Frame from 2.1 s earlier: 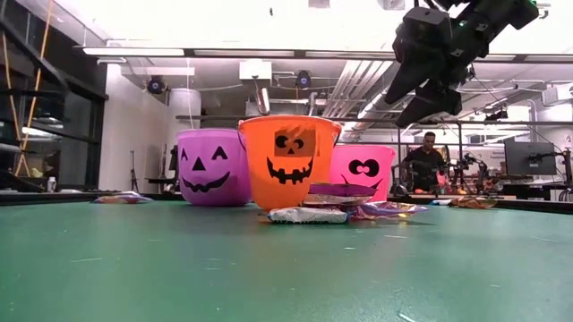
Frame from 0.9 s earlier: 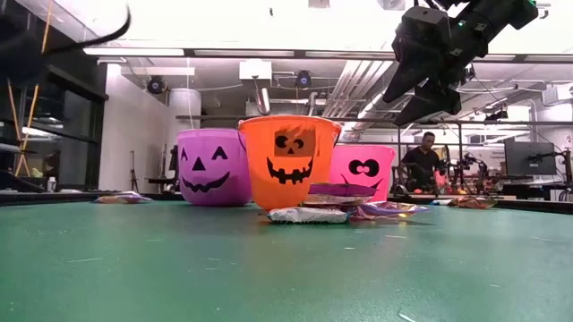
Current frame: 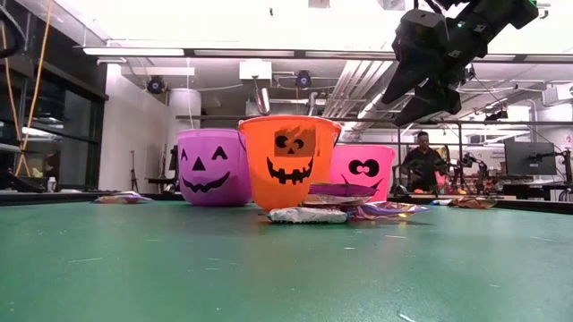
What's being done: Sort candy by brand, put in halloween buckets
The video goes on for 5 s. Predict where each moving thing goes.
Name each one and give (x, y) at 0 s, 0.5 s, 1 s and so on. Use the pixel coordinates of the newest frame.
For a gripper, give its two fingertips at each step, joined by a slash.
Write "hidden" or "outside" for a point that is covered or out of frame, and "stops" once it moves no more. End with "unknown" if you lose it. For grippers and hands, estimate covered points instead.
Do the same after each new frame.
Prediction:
red candy packet: hidden hidden (150, 37) (201, 87) hidden hidden hidden hidden hidden hidden hidden
white Hershey's bar: (307, 216) (307, 216) (307, 216) (307, 216) (307, 216) (307, 216) (307, 216) (307, 215) (307, 214) (273, 107) (293, 76)
robot's left gripper: outside outside (68, 65)/(68, 64) (208, 87)/(209, 87) (212, 110)/(223, 103) (212, 37)/(222, 18) (212, 31)/(221, 12) (216, 12)/outside outside outside outside
robot's right gripper: (383, 103)/(395, 124) (383, 103)/(394, 124) (379, 99)/(391, 121) (343, 55)/(357, 82) (334, 13)/(344, 45) (344, 61)/(339, 83) (321, 171)/(294, 167) (303, 216)/(286, 209) (302, 225)/(297, 224) (269, 127)/(269, 127) (293, 69)/(293, 69)

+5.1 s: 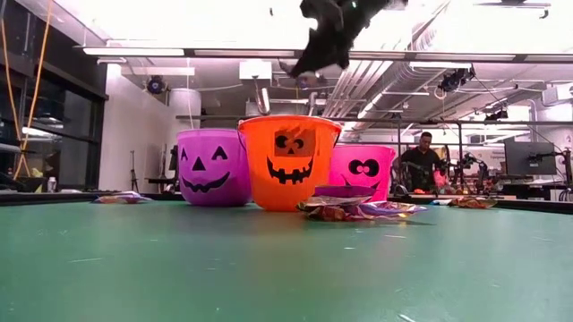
white candy bar: (127, 195) (127, 195) (127, 195) (127, 195) (127, 195) (127, 195) (126, 194) (124, 190) (141, 167) (208, 105) (261, 55)
robot's left gripper: outside outside outside (161, 112)/(171, 114) (135, 163)/(141, 165) (130, 178)/(132, 179) (125, 185)/(129, 186) (120, 199)/(122, 200) (140, 176)/(141, 176) (197, 121)/(198, 121) (281, 48)/(281, 47)
robot's right gripper: (294, 76)/(294, 76) (283, 104)/(289, 110) (286, 64)/(301, 85) (302, 55)/(316, 77) (303, 51)/(317, 76) (304, 48)/(318, 75) (304, 48)/(318, 75) (304, 51)/(319, 76) (304, 52)/(319, 77) (315, 23)/(328, 48) (328, 9)/(340, 35)

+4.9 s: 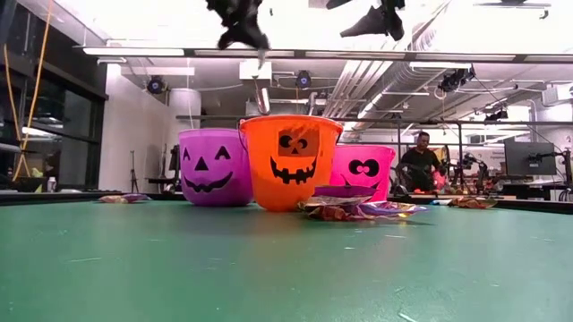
robot's left gripper: (267, 51)/(268, 51) (308, 88)/(310, 85) (294, 97)/(303, 81) (235, 14)/outside outside outside (211, 1)/outside (207, 9)/outside stops
robot's right gripper: (327, 8)/(339, 34) (330, 9)/(342, 36) (330, 10)/(342, 36) (342, 39)/(363, 59) (405, 136)/(430, 142) (434, 195)/(460, 196) (437, 199)/(463, 199) (438, 210)/(463, 206) (444, 211)/(469, 202) (436, 205)/(462, 202) (433, 206)/(459, 204)

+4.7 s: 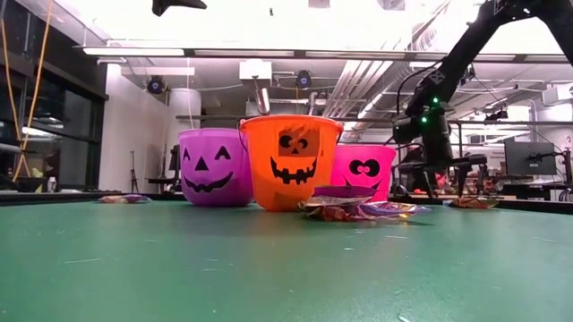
blue and white candy bar: (451, 203) (449, 203) (443, 204) (424, 158) (306, 86) hidden hidden hidden hidden hidden hidden
robot's left gripper: (206, 8)/outside (206, 9)/outside (206, 9)/outside outside outside outside outside outside (224, 53)/(228, 5) (162, 161)/(169, 142) (114, 222)/(130, 210)
robot's right gripper: (434, 204)/(460, 202) (436, 209)/(457, 206) (439, 208)/(439, 208) (418, 157)/(418, 157) (308, 80)/(308, 80) (294, 80)/(301, 87) (316, 13)/(325, 46) outside outside outside (470, 89)/(471, 89)

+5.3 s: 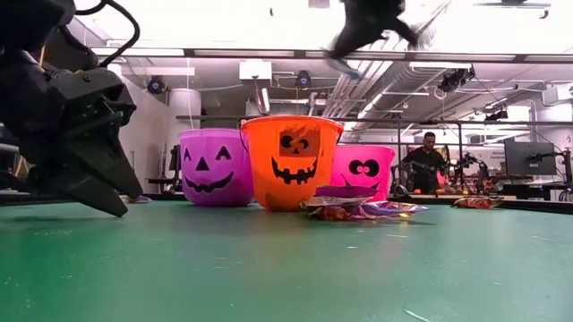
robot's left gripper: (125, 215)/(140, 198) (137, 204)/(152, 179) (138, 203)/(153, 178) (134, 205)/(149, 180) (133, 206)/(148, 180) (133, 207)/(147, 181) (132, 207)/(146, 182) (132, 207)/(145, 183) (114, 213)/(125, 185) (189, 38)/outside outside
robot's right gripper: (332, 61)/(333, 62) (294, 64)/(308, 75) (391, 48)/(402, 81) outside outside outside outside outside (518, 93)/(516, 96) (304, 53)/(307, 56) (296, 56)/(313, 74)

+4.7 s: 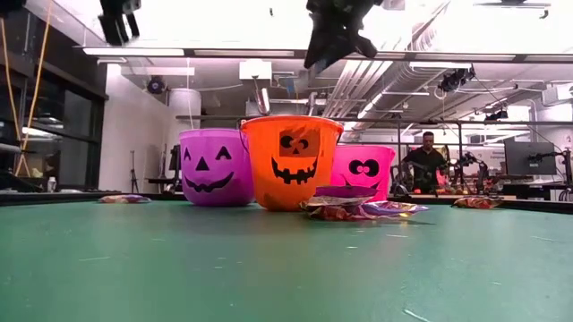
purple candy box: (345, 192) (345, 192) (345, 192) (344, 196) (334, 202) (337, 203) (342, 180) (348, 121) (354, 63) (348, 54) (346, 65)
robot's left gripper: outside outside outside outside outside outside outside outside outside outside (198, 26)/(209, 14)
robot's right gripper: (307, 68)/(313, 73) (318, 48)/(332, 72) (342, 143)/(370, 163) (339, 168)/(371, 189) (349, 197)/(371, 208) (343, 184)/(363, 195) (325, 207)/(353, 221) (364, 151)/(364, 151) (368, 36)/(368, 36) (357, 31)/(357, 31) (351, 57)/(351, 57)

